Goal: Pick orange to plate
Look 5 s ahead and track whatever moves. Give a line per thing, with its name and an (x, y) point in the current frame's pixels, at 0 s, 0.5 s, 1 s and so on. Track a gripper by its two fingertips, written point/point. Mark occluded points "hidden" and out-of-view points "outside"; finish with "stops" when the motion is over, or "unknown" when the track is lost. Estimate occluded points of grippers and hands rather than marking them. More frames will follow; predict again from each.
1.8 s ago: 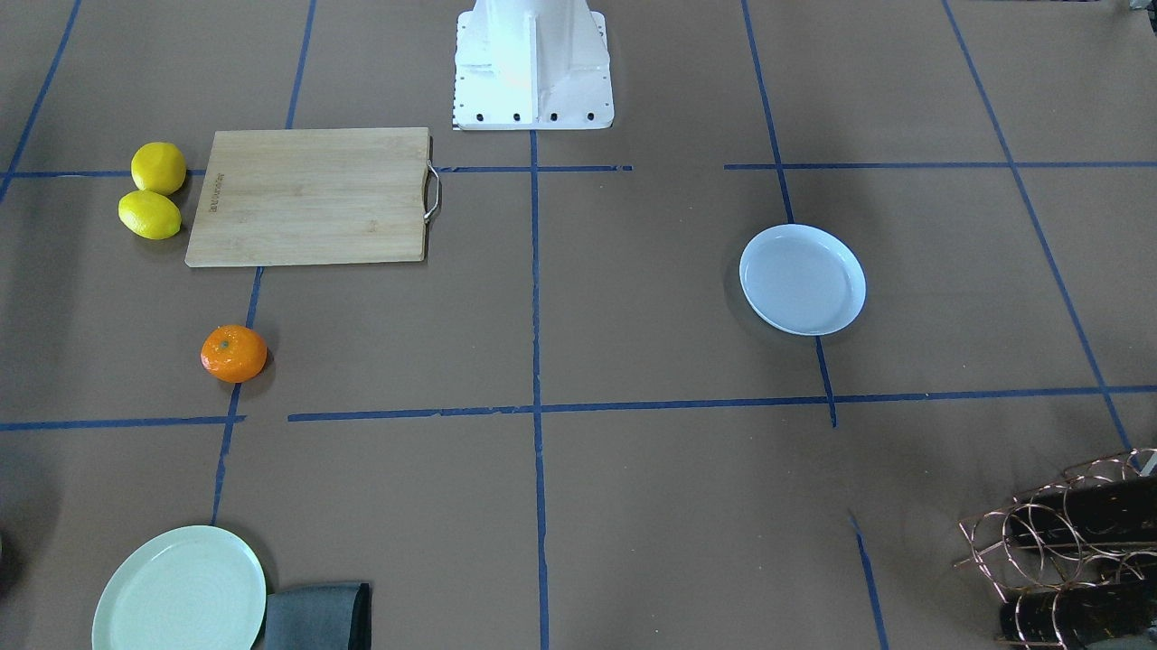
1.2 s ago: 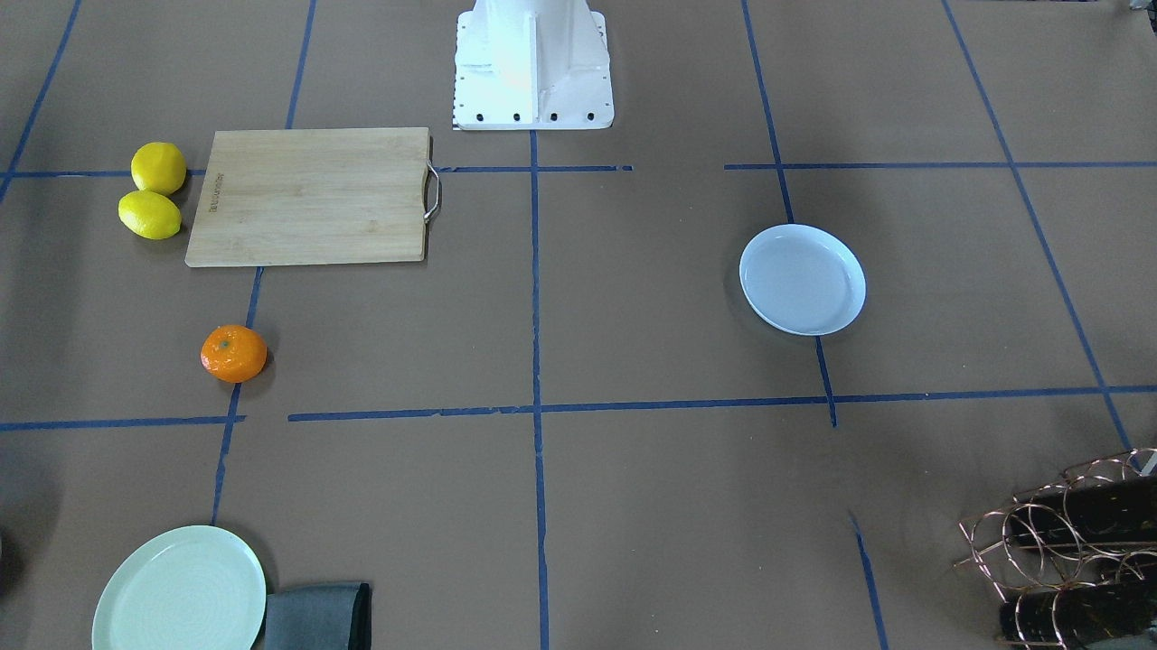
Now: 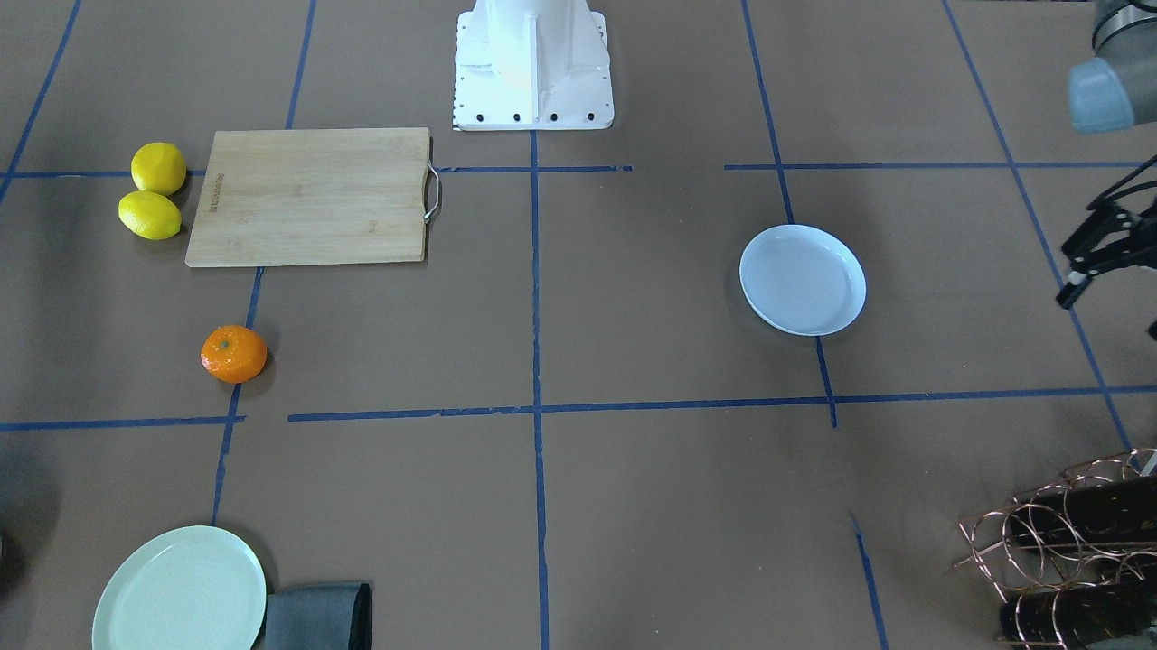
pale blue plate: (801, 280) (801, 280) (800, 280) (799, 280) (780, 278) (739, 280) (644, 305) (552, 328) (537, 316) stops
robot's left gripper: outside/(1097, 295) (934, 326)/(873, 306) (889, 309)/(836, 301) (872, 303)/(833, 298) (841, 298)/(839, 298) (806, 293)/(804, 292) (716, 329)/(715, 328) (615, 334)/(614, 333) (591, 319)/(589, 319) (635, 313)/(587, 302) (847, 324)/(771, 299)

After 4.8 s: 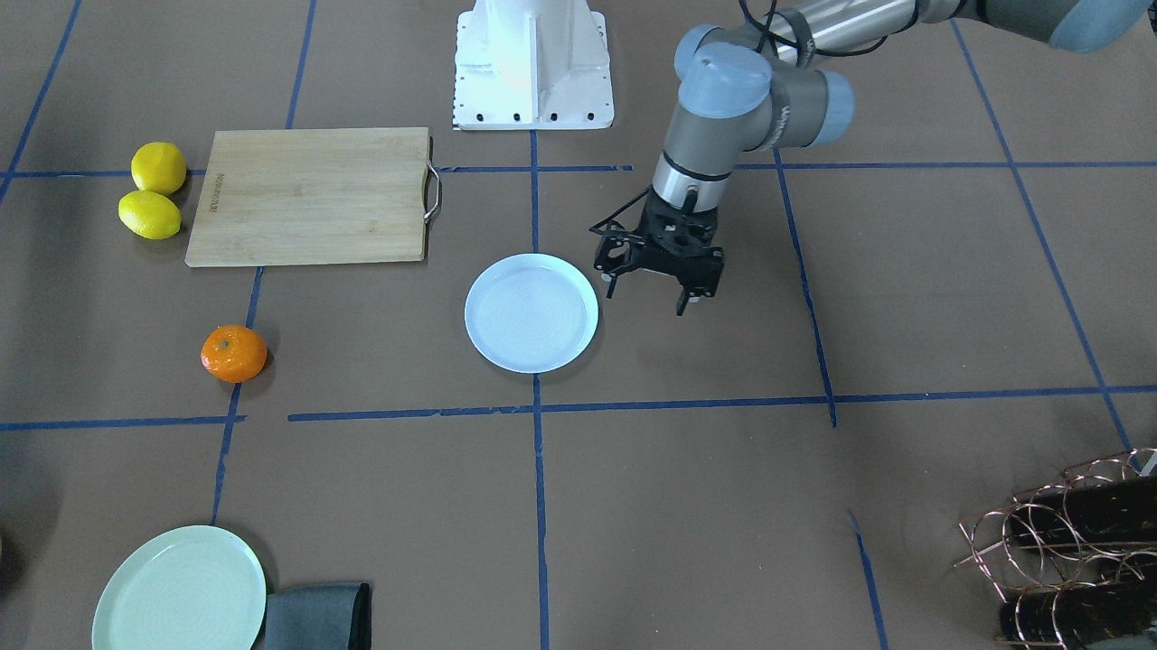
orange: (233, 354) (233, 354) (233, 354) (233, 354) (233, 354) (233, 354) (233, 354) (233, 354) (233, 354) (233, 354) (373, 343)
robot's left gripper: (754, 315)/(684, 293) (1031, 319)/(948, 293) outside/(1090, 256) outside/(1146, 215) outside outside stops
robot's right gripper: outside outside outside outside outside (117, 340)/(35, 361) (235, 367)/(160, 385) (257, 363)/(185, 381) (266, 359)/(198, 376) (277, 360)/(221, 374) (404, 347)/(348, 355)

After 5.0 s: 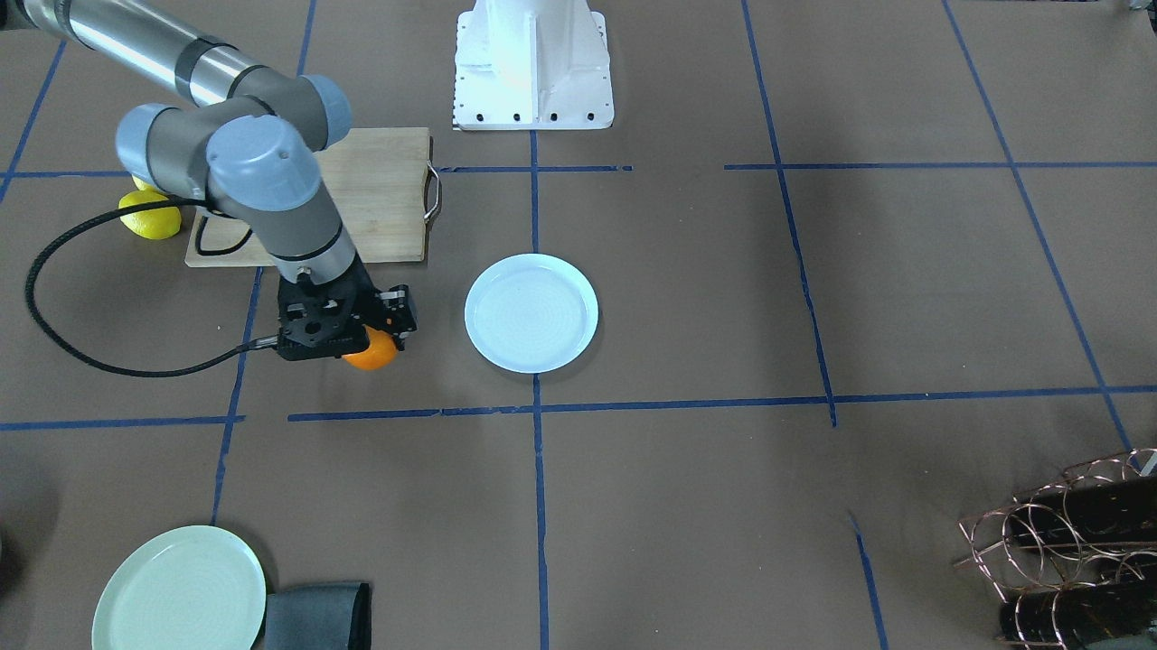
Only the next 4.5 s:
orange: (369, 343) (477, 330) (532, 323) stops
robot's left gripper: outside outside outside outside outside/(1153, 197) outside/(1151, 194) outside/(1155, 192) outside outside outside
robot's right gripper: (398, 349)/(342, 356) (538, 338)/(485, 340) (558, 332)/(508, 333) (560, 333)/(495, 333) (416, 359)/(336, 369) (59, 367)/outside outside outside stops

